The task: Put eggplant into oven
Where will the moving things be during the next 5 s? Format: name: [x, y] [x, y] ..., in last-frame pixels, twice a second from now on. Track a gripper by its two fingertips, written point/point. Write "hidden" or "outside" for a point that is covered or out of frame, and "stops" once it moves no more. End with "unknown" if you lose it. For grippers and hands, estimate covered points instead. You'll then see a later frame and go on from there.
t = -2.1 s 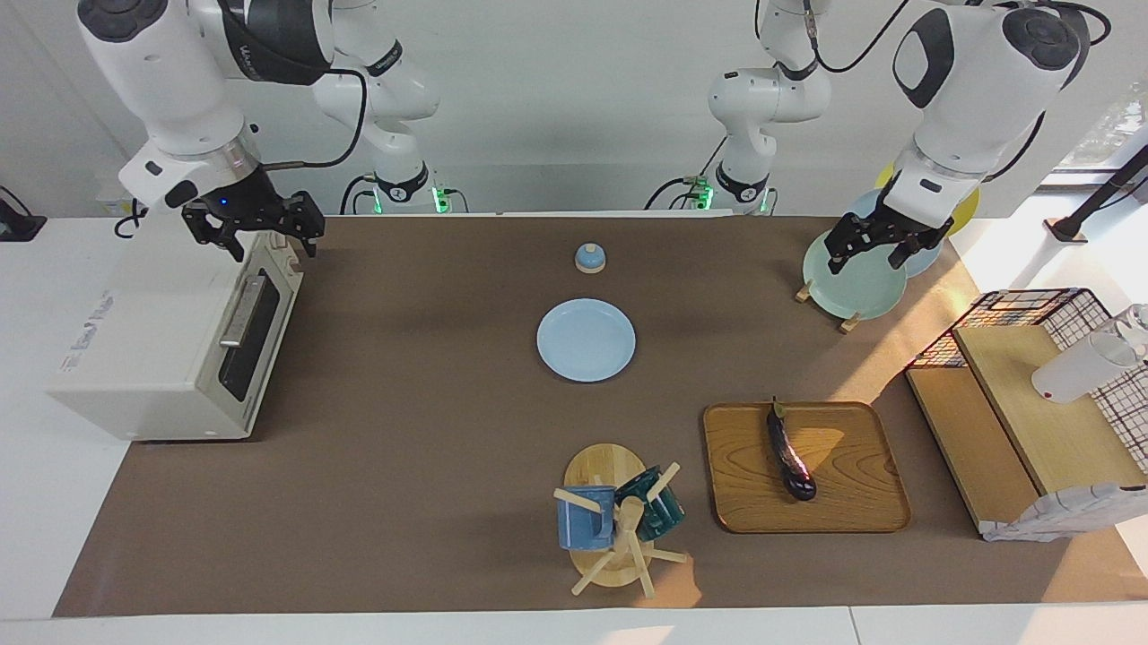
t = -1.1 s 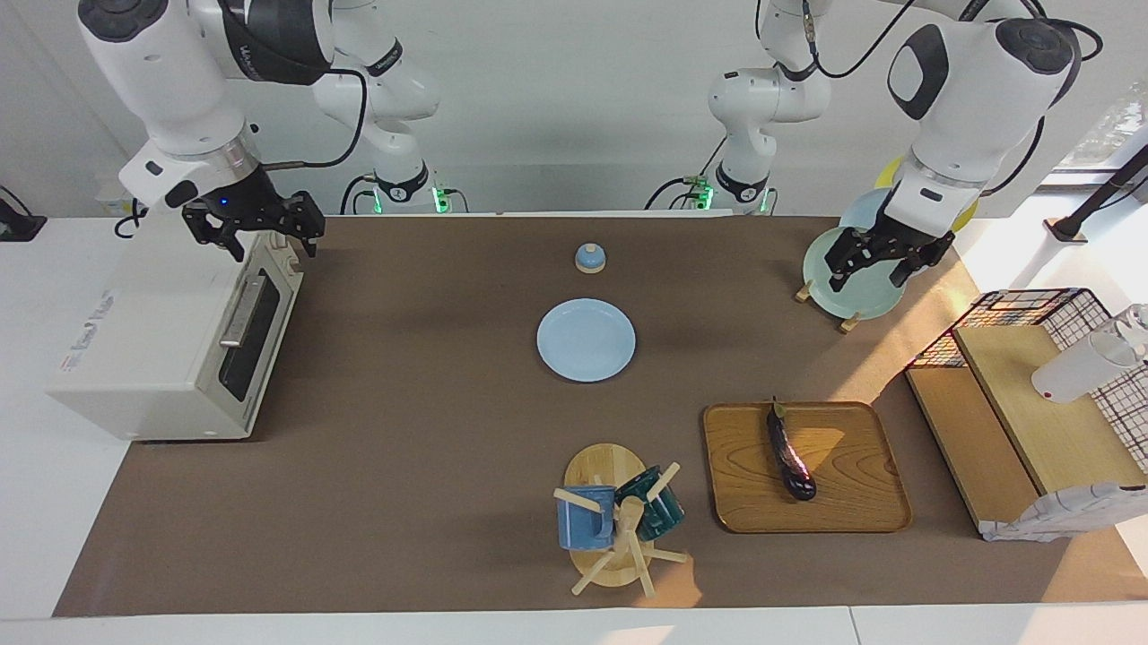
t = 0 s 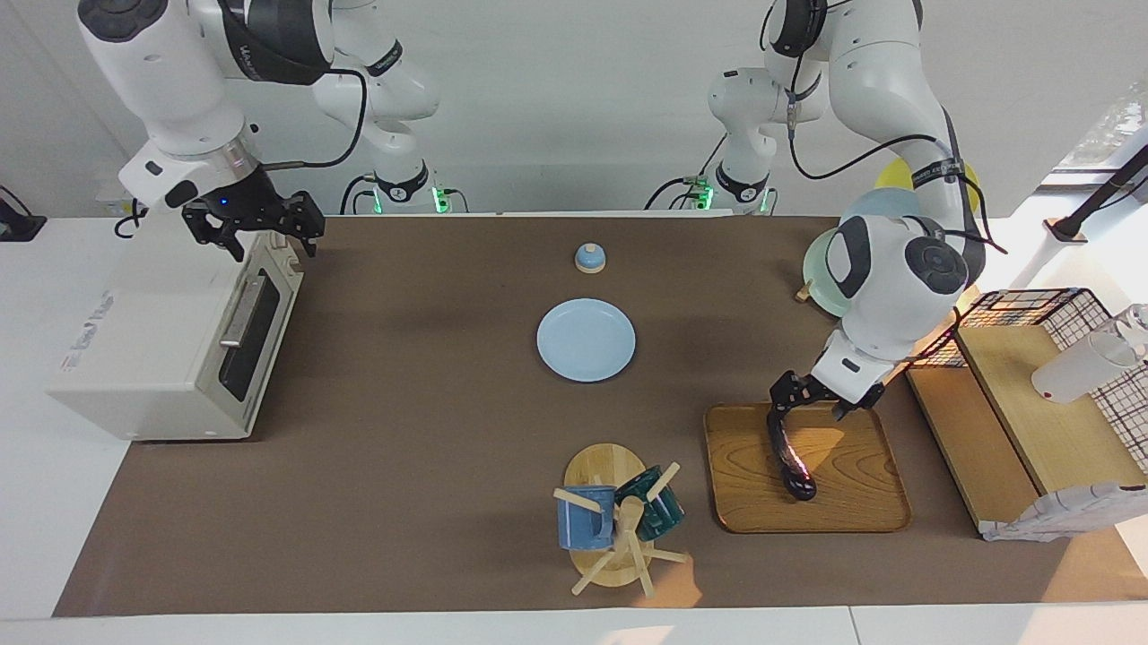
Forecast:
purple eggplant: [791, 457] [791, 457] [791, 457] [794, 460] [760, 397] [666, 355] [604, 333] [590, 333] stops
oven door with glass window: [249, 335] [249, 335] [249, 335] [249, 335] [249, 335] [249, 335] [249, 335] [249, 335] [249, 335] [258, 336] [279, 344]
robot's left gripper: [784, 417]/[837, 417] [764, 436]/[814, 440] [763, 435]/[799, 439] [776, 439]/[791, 441] [761, 375]/[777, 377] [639, 333]/[655, 335] [578, 317]/[591, 319] [577, 325]/[590, 326] [568, 319]/[609, 323] [682, 330]/[733, 333] [776, 318]/[833, 321]
robot's right gripper: [242, 256]/[309, 252] [242, 256]/[309, 252] [242, 256]/[309, 252] [242, 256]/[309, 252] [237, 256]/[302, 253] [251, 286]/[262, 286] [234, 311]/[235, 311] [238, 319]/[238, 319] [246, 320]/[247, 320] [283, 328]/[284, 328] [329, 350]/[330, 350]

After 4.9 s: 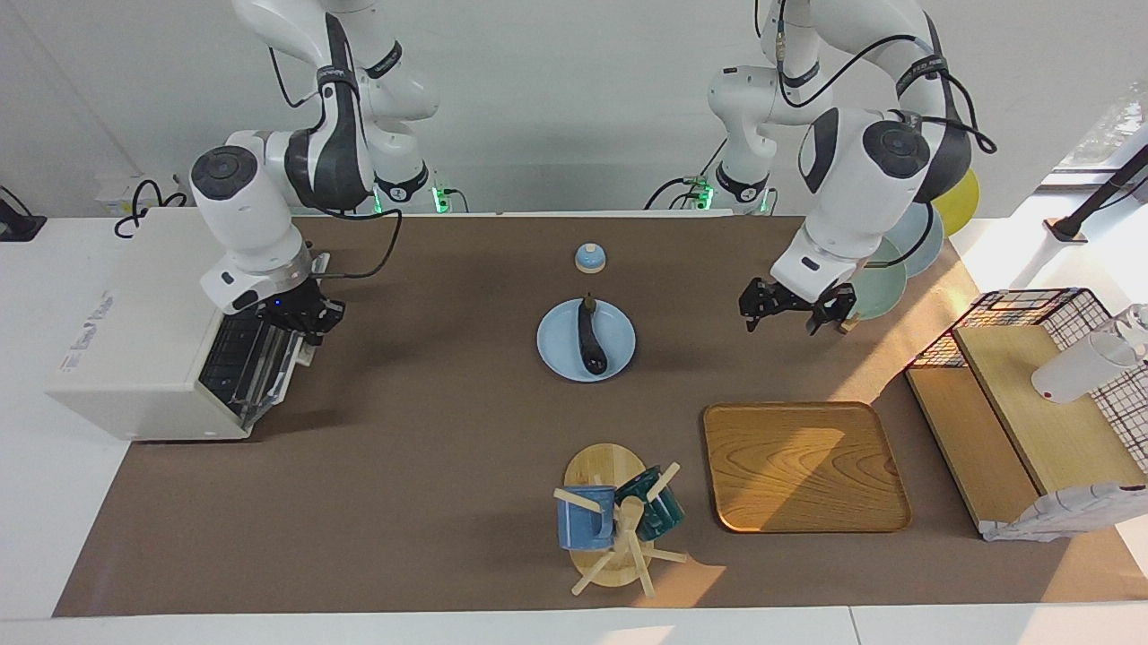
purple eggplant: [590, 339] [590, 339] [590, 339] [590, 339] [590, 339] [590, 339] [590, 339] [590, 339] [590, 339] [560, 339] [490, 349]
light blue plate: [587, 340] [587, 340] [587, 340] [587, 340] [587, 340] [587, 340] [587, 340] [587, 340] [587, 340] [566, 340] [505, 348]
oven door with glass window: [276, 342] [300, 356] [306, 359] stops
robot's left gripper: [766, 324]/[822, 326] [804, 273]/[863, 274] [804, 256]/[863, 257] [821, 254]/[880, 254] [834, 266]/[893, 265] [843, 266]/[901, 264] [841, 262]/[899, 260] [840, 261]/[898, 259] [842, 257]/[900, 255] [852, 258]/[910, 254] [853, 258]/[910, 254]
robot's right gripper: [324, 346]/[324, 346] [350, 368]/[350, 368] [361, 382]/[361, 382] [369, 385]/[370, 385] [435, 365]/[469, 362] [558, 321]/[607, 318] [618, 336]/[664, 335] [619, 341]/[644, 339] [625, 337]/[629, 337] [614, 331]/[616, 331] [530, 346]/[532, 346]

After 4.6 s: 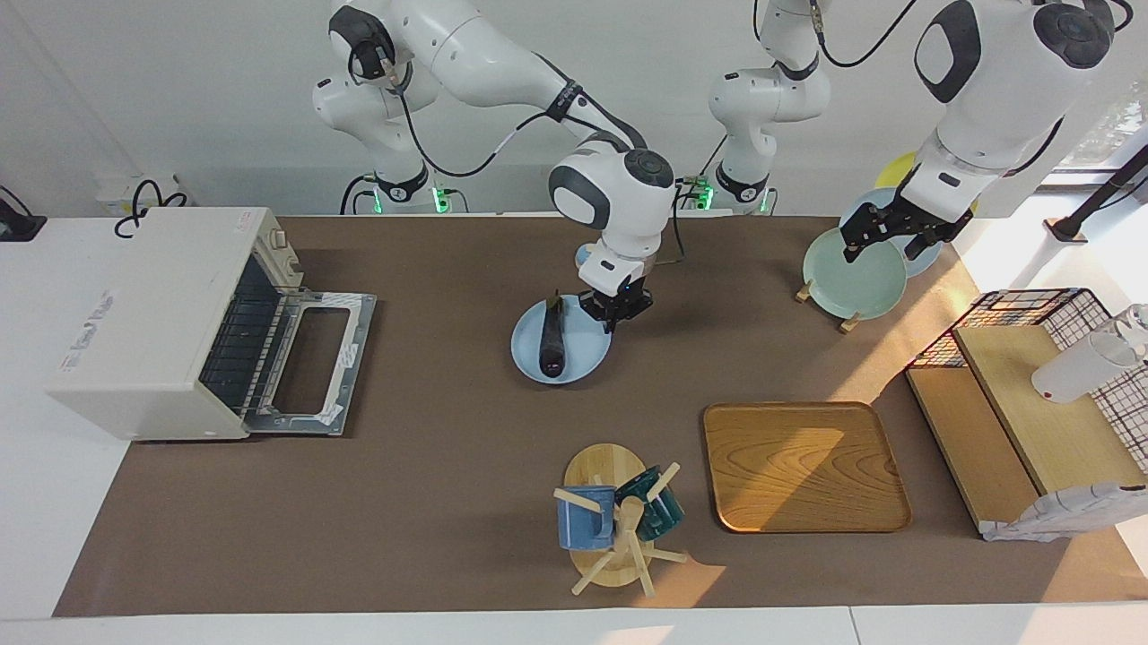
purple eggplant: [553, 339] [474, 352] [384, 356] [297, 352] [252, 359] [232, 357] [249, 344] [244, 337] [262, 333] stops
light blue plate: [561, 340] [491, 351] [405, 352] [318, 347] [272, 355] [249, 347] stops
robot's right gripper: [606, 333]/[607, 333] [507, 345]/[509, 345] [411, 332]/[413, 332] [362, 336]/[363, 336] [325, 342]/[327, 342] [292, 325]/[294, 325] [282, 326]/[309, 322] [380, 339]/[380, 339] [383, 365]/[384, 365] [371, 365]/[372, 365] [364, 365]/[364, 365]

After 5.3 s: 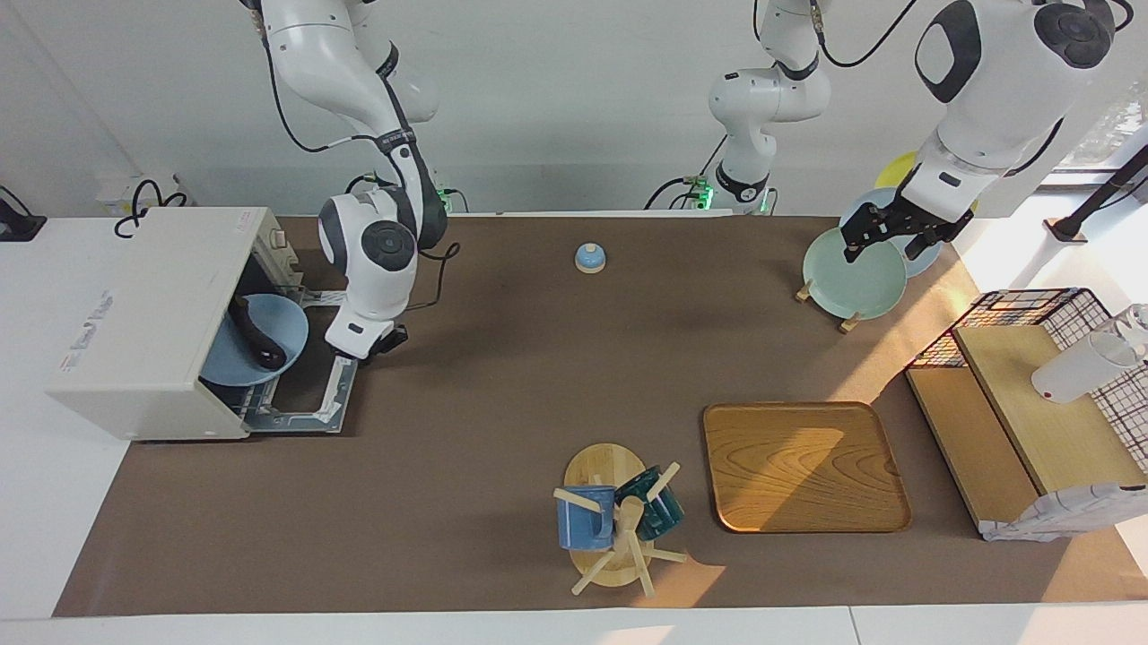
purple eggplant: [255, 335] [229, 338] hidden hidden hidden hidden hidden hidden hidden hidden hidden
light blue plate: [251, 340] [234, 335] [213, 333] stops
oven door with glass window: [308, 360] [292, 350] [254, 335] stops
robot's right gripper: [362, 362]/[363, 361] [321, 334]/[322, 334] [251, 307]/[252, 307] [248, 264]/[279, 260] [242, 258]/[308, 250] [262, 246]/[328, 237] [248, 242]/[315, 237] stops

